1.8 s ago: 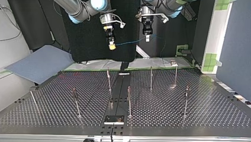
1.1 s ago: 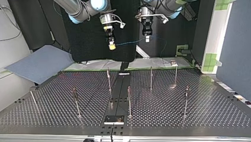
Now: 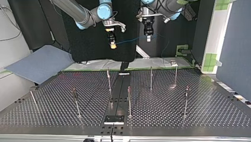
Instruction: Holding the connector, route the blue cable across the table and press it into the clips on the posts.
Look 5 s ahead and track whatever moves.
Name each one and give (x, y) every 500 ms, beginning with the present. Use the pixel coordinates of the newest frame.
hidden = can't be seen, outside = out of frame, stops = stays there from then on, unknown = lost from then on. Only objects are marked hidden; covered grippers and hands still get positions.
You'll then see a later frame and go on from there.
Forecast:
blue cable with connector: (147, 37) (153, 42) (158, 48) (163, 53) (168, 60) (174, 68) (178, 76) (181, 82) (182, 85) (181, 88) (181, 91)
robot's left gripper: (149, 41) (159, 46) (168, 49) (176, 56) (180, 62) (191, 72) (197, 81) (198, 87) (199, 91) (199, 99) (202, 102)
robot's right gripper: (113, 45) (118, 51) (123, 59) (127, 62) (135, 66) (139, 72) (143, 81) (147, 87) (148, 88) (147, 91) (146, 93)

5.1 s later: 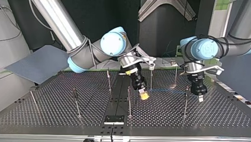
robot's left gripper: (201, 101) (203, 100) (205, 94) (196, 82) (189, 81) (180, 85) (176, 93) (175, 98) stops
robot's right gripper: (145, 93) (145, 94) (145, 93) (144, 93) (144, 93) (144, 93) (139, 96) (140, 95) stops

